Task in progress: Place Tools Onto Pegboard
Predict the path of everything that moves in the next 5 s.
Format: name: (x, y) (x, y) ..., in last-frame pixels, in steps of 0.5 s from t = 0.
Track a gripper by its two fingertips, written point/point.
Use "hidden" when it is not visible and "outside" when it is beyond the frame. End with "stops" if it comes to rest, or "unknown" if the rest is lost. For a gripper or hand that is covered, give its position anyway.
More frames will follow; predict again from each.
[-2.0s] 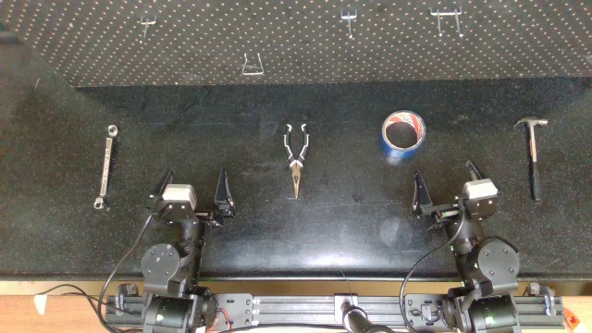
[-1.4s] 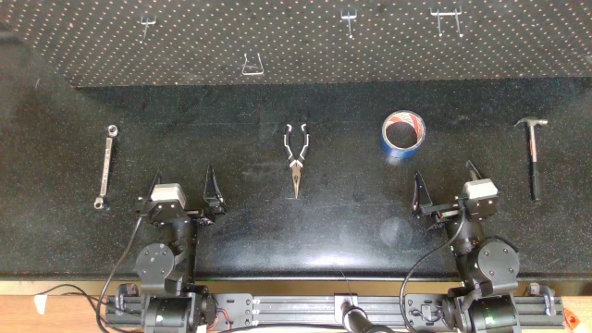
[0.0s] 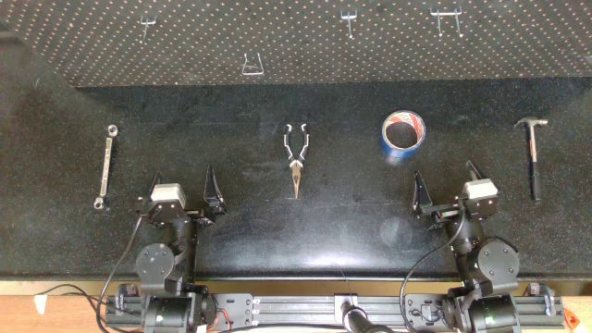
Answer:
silver wrench: (105, 166) (105, 166) (105, 166) (105, 166) (105, 166) (105, 166) (105, 166) (105, 166) (91, 158) (149, 105) (158, 89)
left gripper: (159, 171)/(210, 166) (159, 171)/(210, 166) (127, 179)/(172, 171) (106, 186)/(136, 180) (99, 173)/(124, 169) (100, 158)/(126, 157) (101, 154)/(125, 154) (101, 154)/(125, 154) (88, 143)/(98, 143) (143, 90)/(151, 89) (149, 76)/(158, 74)

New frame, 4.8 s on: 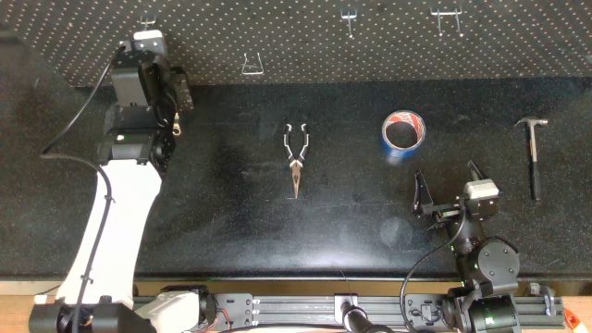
silver wrench: (163, 93) (150, 83) (150, 80) (152, 76) (157, 65) (166, 54) stops
left gripper: (154, 79)/(164, 77) (141, 72)/(150, 69) (141, 70)/(150, 67) (142, 66)/(152, 63) (144, 59)/(160, 56) (139, 59)/(173, 60) (204, 104)/(237, 102) (269, 149)/(302, 144) (280, 150)/(315, 147) (280, 147)/(315, 145) (280, 145)/(315, 144)

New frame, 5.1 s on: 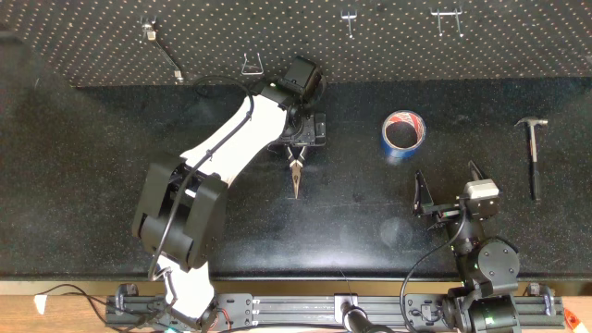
black and white pliers: (296, 156) (296, 156) (296, 156) (296, 156) (295, 156) (255, 103) (232, 51) (235, 40) (244, 51) (247, 59) (249, 65)
left gripper: (279, 145)/(314, 143) (280, 146)/(315, 145) (280, 148)/(314, 147) (282, 147)/(312, 146) (286, 146)/(304, 145) (244, 91)/(262, 86) (221, 40)/(240, 35) (223, 29)/(244, 24) (220, 58)/(245, 54) (193, 114)/(232, 111) (171, 161)/(221, 158)

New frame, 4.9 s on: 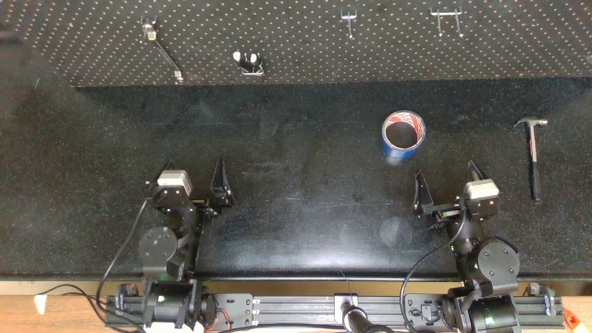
blue tape roll: (402, 135) (402, 135) (402, 135) (402, 135) (402, 135) (402, 135) (399, 127) (380, 85) (361, 43) (350, 34) (350, 34)
left gripper: (172, 159)/(222, 156) (168, 170)/(218, 166) (174, 169)/(224, 168) stops
right gripper: (417, 170)/(470, 160) (417, 170)/(470, 160) (417, 170)/(470, 160) (391, 154)/(436, 144) (371, 139)/(409, 130) (371, 134)/(406, 129) (370, 131)/(395, 126) (352, 94)/(371, 89) (335, 56)/(347, 52) (323, 72)/(352, 61) (479, 142)/(521, 143)

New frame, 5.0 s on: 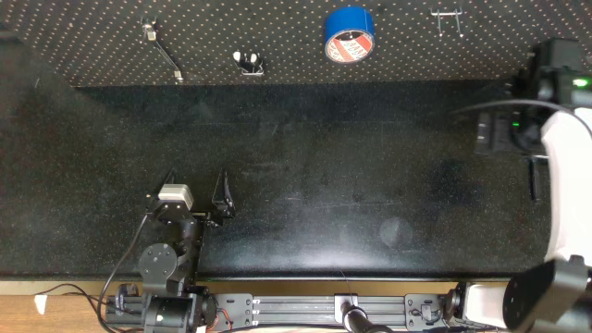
claw hammer: (534, 156) (534, 156) (534, 157) (534, 157) (519, 138) (481, 89) (458, 63) (447, 51) (445, 39) stops
right gripper: (479, 142)/(521, 143) (515, 162)/(542, 163) (520, 162)/(541, 162) (525, 162)/(539, 162) (514, 145)/(524, 144) (478, 101)/(487, 101) (455, 78)/(464, 76) (433, 74)/(459, 70) (416, 134)/(465, 117) (419, 156)/(474, 143) (415, 167)/(469, 153)

